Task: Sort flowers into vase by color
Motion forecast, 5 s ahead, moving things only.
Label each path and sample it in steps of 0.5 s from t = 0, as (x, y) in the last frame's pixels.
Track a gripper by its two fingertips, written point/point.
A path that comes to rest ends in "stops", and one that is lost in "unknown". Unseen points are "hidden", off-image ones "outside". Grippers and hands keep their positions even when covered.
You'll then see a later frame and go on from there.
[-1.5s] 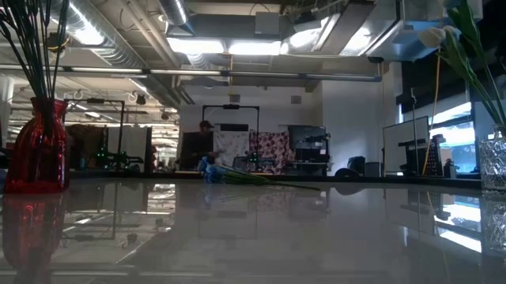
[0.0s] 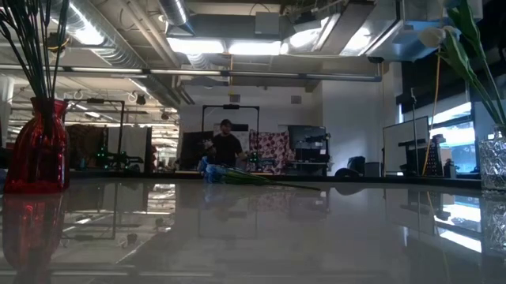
blue flower with green stem: (240, 175) (240, 175) (240, 175) (240, 175) (240, 175) (240, 175) (257, 160) (283, 95) hidden hidden hidden
robot's left gripper: outside outside (270, 23)/(275, 18) (251, 100)/(267, 90) (234, 153)/(253, 146) (224, 183)/(241, 174) (243, 183)/(246, 180) (290, 52)/(291, 52) outside outside outside

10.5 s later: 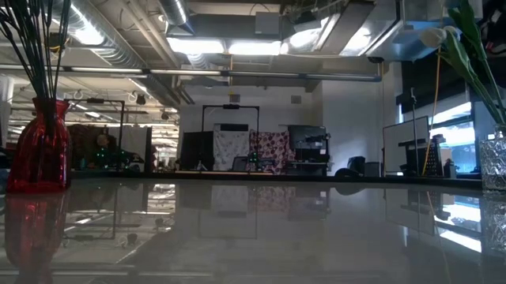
red glass vase with flowers: (40, 148) (40, 148) (40, 148) (40, 148) (40, 148) (40, 148) (43, 149) (64, 150) (85, 151) (101, 152) (108, 152)
robot's left gripper: outside outside outside outside outside outside outside outside outside (42, 137)/(54, 131) (65, 141)/(82, 137)

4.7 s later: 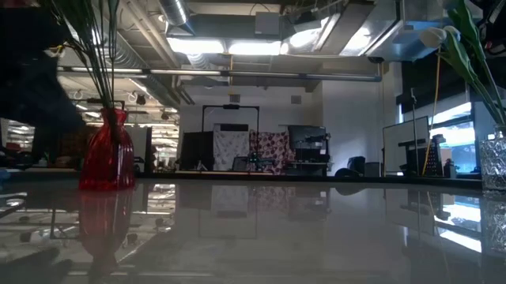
light blue flower: (2, 176) (2, 176) (2, 176) (2, 176) (2, 176) (3, 166) (4, 159) (6, 164) (7, 161) (9, 156) hidden
robot's left gripper: (65, 133)/(78, 127) (29, 141)/(42, 138) outside outside outside outside outside outside outside outside outside

